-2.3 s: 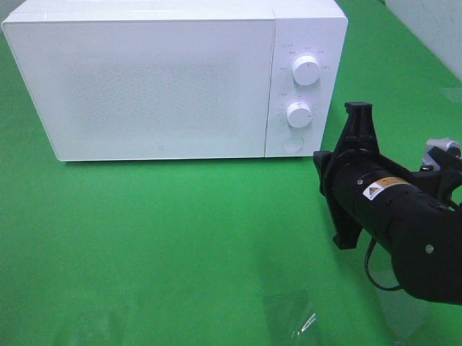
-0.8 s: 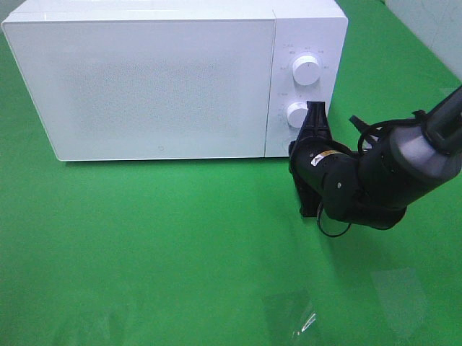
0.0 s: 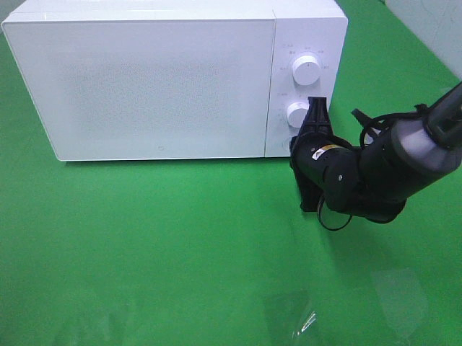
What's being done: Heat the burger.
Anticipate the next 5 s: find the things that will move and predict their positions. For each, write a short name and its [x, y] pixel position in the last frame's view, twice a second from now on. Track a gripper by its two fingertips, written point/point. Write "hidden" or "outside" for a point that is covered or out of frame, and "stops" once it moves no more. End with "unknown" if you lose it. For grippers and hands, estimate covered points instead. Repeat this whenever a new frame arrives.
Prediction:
white microwave door: [149, 89] [149, 89] [149, 89] [140, 109] [114, 141] [88, 162] [85, 164] stops
right gripper: [292, 140]/[292, 145] [290, 139]/[290, 144] [290, 138]/[290, 143] [287, 139]/[287, 145] [286, 139]/[286, 144] [283, 140]/[283, 145] [276, 149]/[276, 154] [270, 166]/[271, 171] [262, 187]/[265, 190] [271, 199]/[277, 202] [296, 193]/[298, 205]

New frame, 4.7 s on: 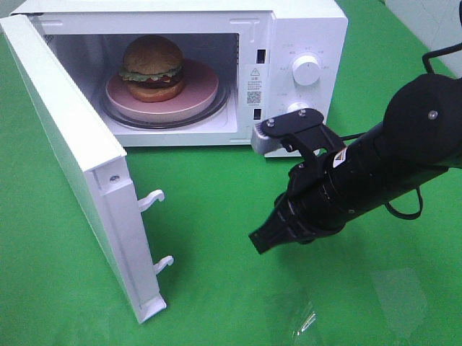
right gripper: [276, 203]/[283, 206] [309, 186]/[308, 205] [307, 164]/[313, 178] [300, 162]/[316, 183] [273, 151]/[290, 180] [244, 142]/[259, 170] [215, 132]/[228, 161] [200, 123]/[212, 152] [194, 114]/[204, 143] [188, 111]/[196, 141] [183, 109]/[188, 139]

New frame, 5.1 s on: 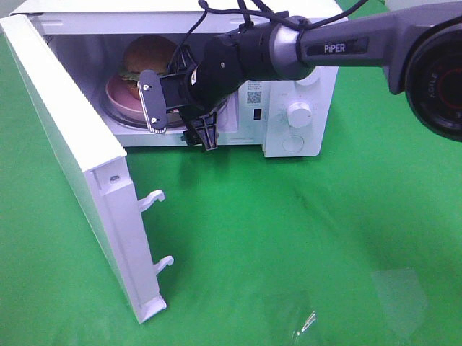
pink plate: [162, 91] [162, 91] [163, 92] [166, 99] [164, 110] [174, 121] [193, 127] [213, 134] [252, 149] [308, 166] [386, 156]
burger with lettuce: [152, 68] [152, 68] [154, 70] [160, 79] [155, 89] [160, 98] [179, 105] [198, 111] [238, 121] [291, 131] [375, 115]
right gripper: [182, 108]/[187, 138] [180, 110]/[184, 142] [179, 113]/[180, 132] [180, 118]/[181, 131] [186, 126]/[189, 138] [203, 132]/[206, 144] [227, 142]/[229, 154] [250, 152]/[252, 164] [293, 182]/[296, 194] [343, 214]/[351, 229] [414, 207]/[419, 227]

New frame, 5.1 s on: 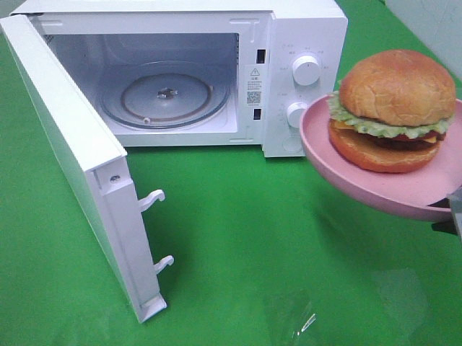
pink plate: [401, 154] [461, 144] [461, 154] [461, 170] [461, 182] hidden hidden hidden [461, 238] [461, 249] [461, 257]
burger with lettuce: [392, 111] [461, 112] [461, 120] hidden hidden hidden hidden hidden hidden hidden hidden
right gripper: [429, 205]/[433, 226] outside outside outside outside outside outside [455, 216]/[452, 228] [452, 233]/[447, 244] [446, 248]/[442, 259] [436, 256]/[421, 273]

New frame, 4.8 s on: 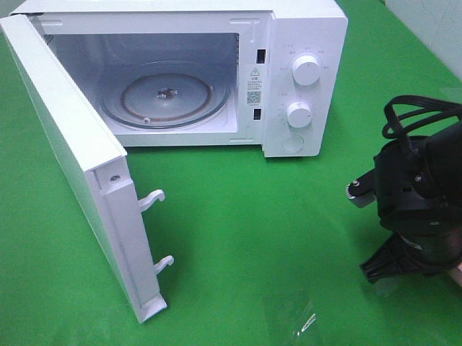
right gripper: [437, 256]/[431, 269] [433, 248]/[415, 266] [428, 227]/[411, 245] [440, 213]/[420, 247] outside outside outside outside outside outside outside

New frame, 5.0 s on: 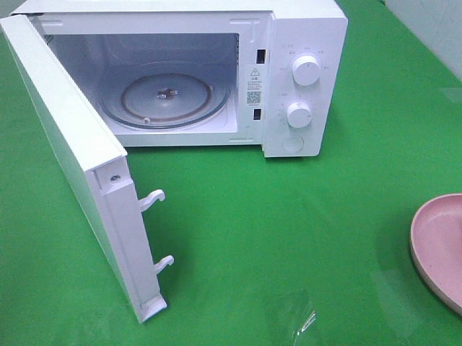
white microwave door: [85, 164] [85, 164] [85, 164] [85, 164] [85, 164] [91, 160] [121, 136] [146, 103] [148, 92] stops
left gripper: outside outside outside outside outside [30, 113]/[31, 120] [78, 119]/[80, 127] [125, 95]/[127, 102] [161, 83]/[162, 90] [190, 85]/[192, 92] [212, 84]/[213, 92]

